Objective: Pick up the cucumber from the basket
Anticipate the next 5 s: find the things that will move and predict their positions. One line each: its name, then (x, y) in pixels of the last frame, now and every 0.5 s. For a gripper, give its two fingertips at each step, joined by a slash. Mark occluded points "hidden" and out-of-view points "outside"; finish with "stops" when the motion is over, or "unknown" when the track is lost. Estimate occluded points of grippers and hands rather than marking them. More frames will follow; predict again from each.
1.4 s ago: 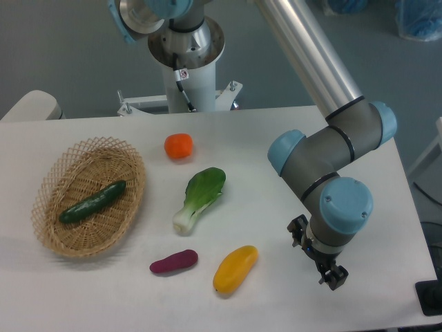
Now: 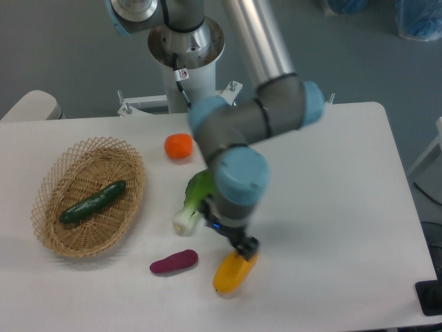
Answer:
dark green cucumber: (93, 202) (93, 202) (93, 202) (93, 202) (93, 202) (91, 203) (93, 208) (129, 225) (207, 244) (276, 260) (300, 266)
gripper: (241, 253)/(213, 224) (152, 233)/(124, 206) (116, 214)/(92, 188) (103, 219)/(79, 194) (96, 221)/(73, 198) (91, 218)/(80, 208) (85, 222)/(75, 212) (117, 238)/(103, 229) (212, 259)/(198, 249) (278, 277)/(264, 265) (305, 283)/(292, 270)

